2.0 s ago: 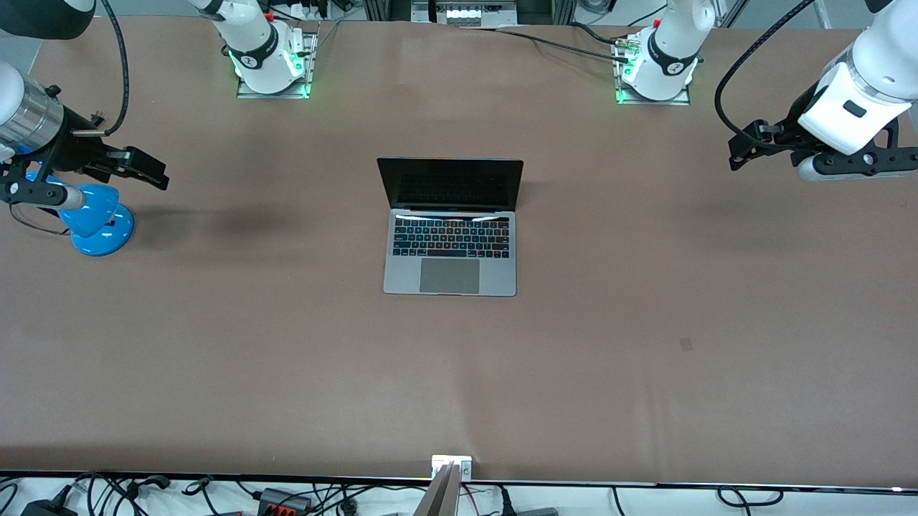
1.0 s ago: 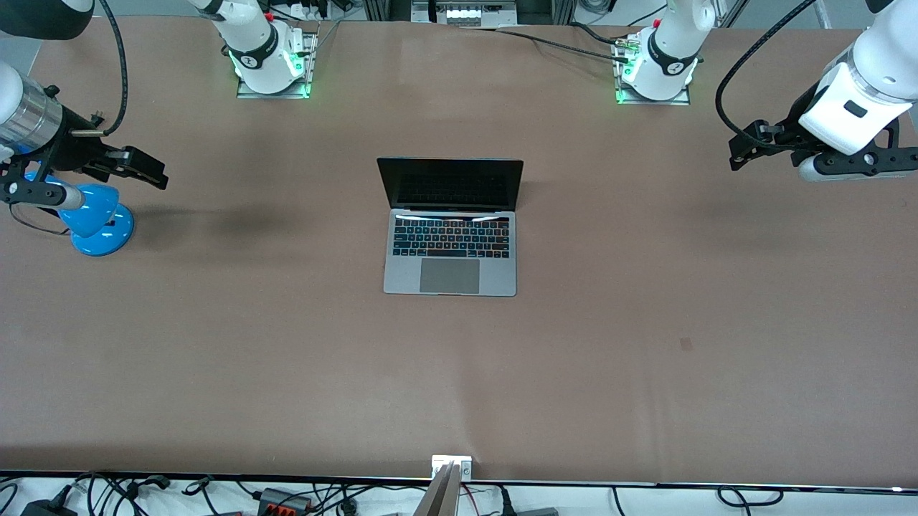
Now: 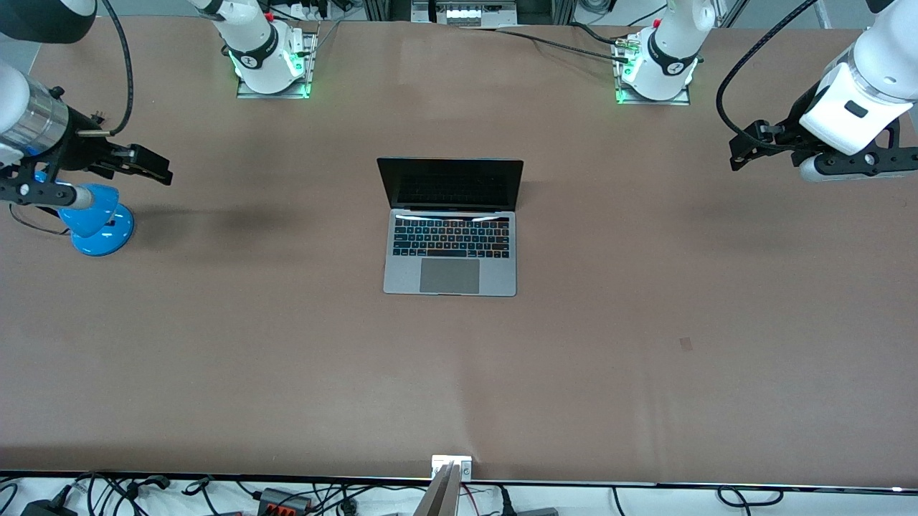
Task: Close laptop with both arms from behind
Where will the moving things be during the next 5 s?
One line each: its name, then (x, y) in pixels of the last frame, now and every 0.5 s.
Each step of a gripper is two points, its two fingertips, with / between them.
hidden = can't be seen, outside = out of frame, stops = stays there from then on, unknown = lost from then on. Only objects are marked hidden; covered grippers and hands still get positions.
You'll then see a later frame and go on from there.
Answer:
robot's left gripper: (734, 166)/(791, 162) (734, 166)/(791, 162) (735, 166)/(792, 162) (735, 163)/(789, 160) (731, 153)/(743, 153) (672, 150)/(673, 150) (597, 150)/(597, 150) (540, 152)/(540, 152) (517, 135)/(517, 135) (515, 145)/(515, 146) (509, 157)/(510, 157)
robot's right gripper: (115, 175)/(168, 180) (123, 182)/(176, 185) (147, 187)/(171, 188) (165, 177)/(166, 177) (208, 156)/(209, 156) (258, 132)/(258, 132) (320, 113)/(321, 113) (365, 112)/(366, 112) (387, 120)/(388, 120) (405, 148)/(405, 147) (404, 171)/(405, 171)

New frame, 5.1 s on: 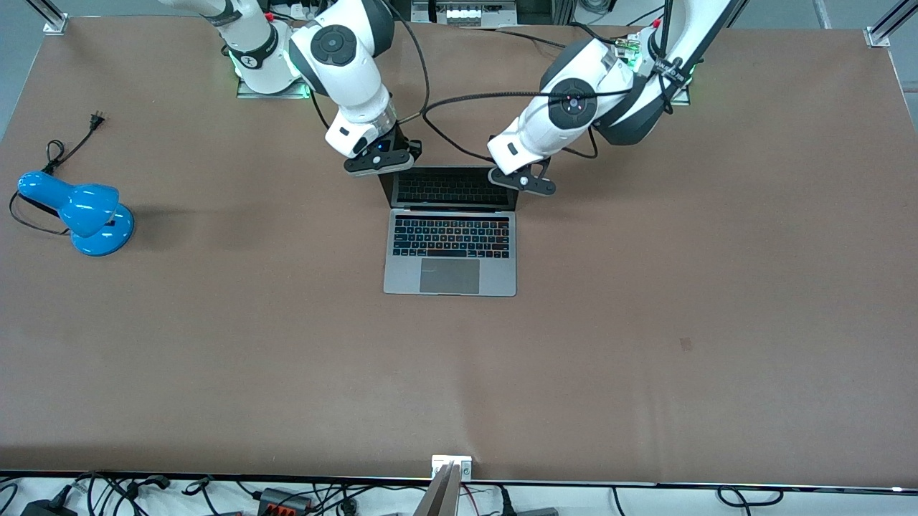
silver laptop: (450, 232) (450, 239) (450, 246) stops
robot's left gripper: (507, 161)/(508, 161) (506, 173)/(507, 173) (506, 192)/(506, 192) (501, 211)/(502, 211) (499, 221)/(499, 221) (500, 228)/(500, 228) (500, 237)/(500, 237) (502, 254)/(502, 254) (500, 267)/(500, 267) stops
robot's right gripper: (402, 176)/(403, 176) (401, 194)/(401, 194) (401, 218)/(402, 218) (403, 232)/(403, 232) (401, 239)/(402, 239) (404, 244)/(404, 244) (407, 249)/(408, 249) (410, 252)/(410, 252) stops

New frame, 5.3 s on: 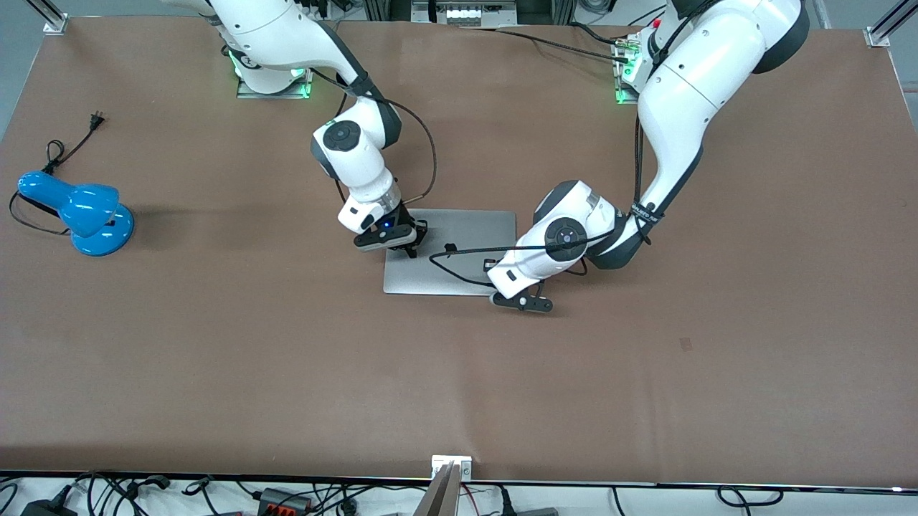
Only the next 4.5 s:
robot's left gripper: (500, 277)/(500, 277) (513, 281)/(514, 281) (575, 260)/(576, 260) (683, 239)/(689, 239) (716, 208)/(757, 207) (692, 194)/(747, 195) (711, 186)/(766, 187) (744, 187)/(802, 185) (753, 174)/(810, 175) (757, 174)/(814, 174)
robot's right gripper: (413, 255)/(413, 255) (410, 253)/(411, 253) (364, 236)/(366, 236) (268, 188)/(298, 187) (143, 141)/(199, 145) (70, 143)/(127, 140) (72, 141)/(132, 138) (95, 181)/(151, 178) (90, 163)/(143, 168) (91, 163)/(145, 167)

